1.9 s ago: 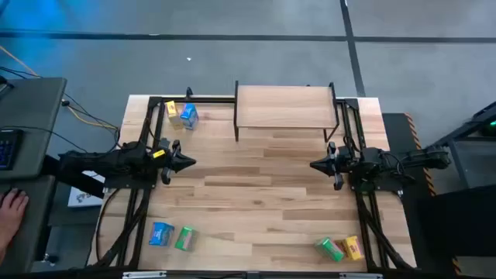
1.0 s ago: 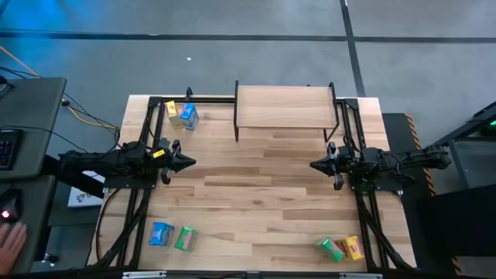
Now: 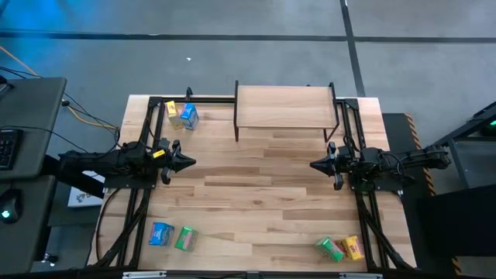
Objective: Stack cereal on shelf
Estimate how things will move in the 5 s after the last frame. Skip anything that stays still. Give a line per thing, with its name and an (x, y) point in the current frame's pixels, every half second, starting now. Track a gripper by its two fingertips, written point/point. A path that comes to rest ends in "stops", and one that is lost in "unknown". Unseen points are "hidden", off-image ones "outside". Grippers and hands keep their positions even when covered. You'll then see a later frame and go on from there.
robot's left gripper: (196, 163)/(196, 163) (196, 163)/(196, 163) (196, 163)/(196, 163) (196, 163)/(196, 163) (196, 163)/(196, 163) (193, 155)/(193, 155) (182, 113)/(186, 117) (182, 107)/(194, 111) (180, 107)/(193, 110) (183, 108)/(195, 112) (184, 112)/(195, 116)

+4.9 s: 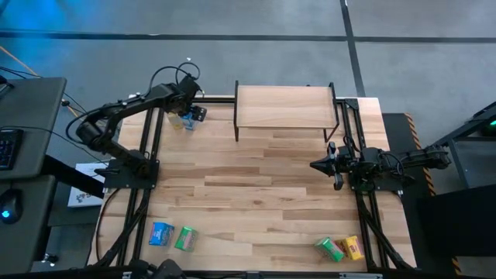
blue cereal box: (189, 116) (196, 101) (202, 86) (215, 80) (246, 104) (251, 113) (251, 110) (254, 107) stops
robot's left gripper: (184, 112)/(195, 115) (184, 113)/(193, 116) (187, 101)/(193, 103) (210, 69)/(216, 73) (241, 104)/(244, 111) (246, 106)/(249, 113) (247, 105)/(250, 112) (248, 100)/(253, 111) (241, 85)/(248, 96) (242, 102)/(244, 105) (257, 129)/(257, 129)

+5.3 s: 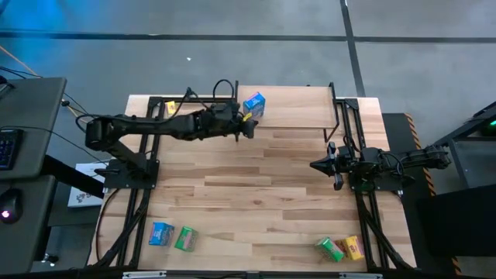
blue cereal box: (254, 106) (252, 104) (251, 103) (251, 103) (251, 103) (251, 103) (251, 103) (251, 102) (251, 100) (251, 98) (251, 94)
robot's left gripper: (257, 121)/(257, 121) (247, 112)/(247, 112) (241, 116)/(241, 116) (219, 117)/(219, 117) (202, 118)/(202, 118) (202, 113)/(202, 113) stops
robot's right gripper: (310, 165)/(310, 165) (310, 165)/(310, 165) (310, 165)/(310, 165) (310, 165)/(310, 165) (331, 124)/(331, 124) (271, 135)/(271, 135) (252, 124)/(252, 124) (250, 116)/(250, 116) (251, 110)/(251, 110) (252, 107)/(252, 107) (249, 106)/(249, 106)

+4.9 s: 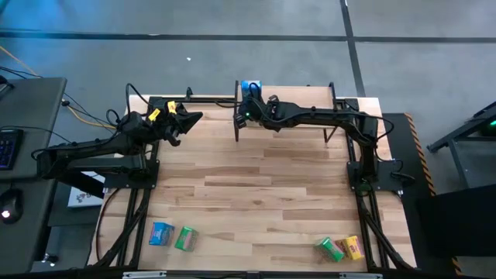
robot's right gripper: (249, 106)/(249, 106) (247, 103)/(247, 103) (247, 100)/(247, 100) (250, 107)/(250, 107) (254, 103)/(254, 103) (252, 103)/(252, 103) (246, 105)/(246, 105) (245, 102)/(245, 102) (243, 100)/(243, 100) (238, 102)/(238, 102) (245, 108)/(245, 108)

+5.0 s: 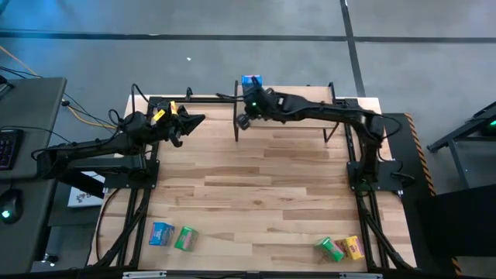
robot's left gripper: (205, 117)/(205, 117) (205, 117)/(205, 117) (205, 117)/(205, 117) (205, 117)/(205, 117) (207, 113)/(208, 120) (202, 103)/(203, 115) (190, 152)/(195, 160) (168, 190)/(180, 195) (150, 220)/(166, 223) (149, 226)/(165, 229) (150, 227)/(166, 231)
robot's right gripper: (245, 108)/(245, 108) (266, 122)/(266, 122) (288, 123)/(288, 123) (289, 120)/(289, 120) (289, 119)/(289, 119) (290, 116)/(290, 116) (292, 112)/(292, 112) (289, 122)/(289, 122) (289, 129)/(289, 129) stops

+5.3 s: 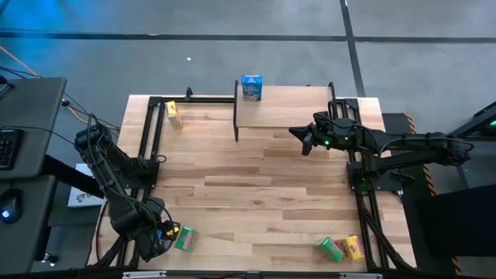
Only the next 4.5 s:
blue cereal box: (161, 234) (161, 234) (161, 234) (161, 234) (162, 235) (161, 235) (166, 200) (195, 173) (217, 167) (233, 167)
robot's left gripper: (150, 228)/(166, 231) (149, 225)/(165, 229) (149, 228)/(165, 231) (151, 229)/(166, 232) (152, 231)/(166, 234) (154, 232)/(163, 234) (154, 200)/(162, 202) (185, 163)/(190, 167) (210, 159)/(214, 166) (224, 161)/(226, 169)
robot's right gripper: (289, 129)/(289, 129) (289, 129)/(289, 129) (289, 129)/(289, 129) (289, 130)/(289, 130) (289, 128)/(289, 128) (289, 128)/(289, 128) (289, 128)/(289, 128) (286, 116)/(286, 115) (254, 157)/(253, 143) (240, 173)/(239, 156)

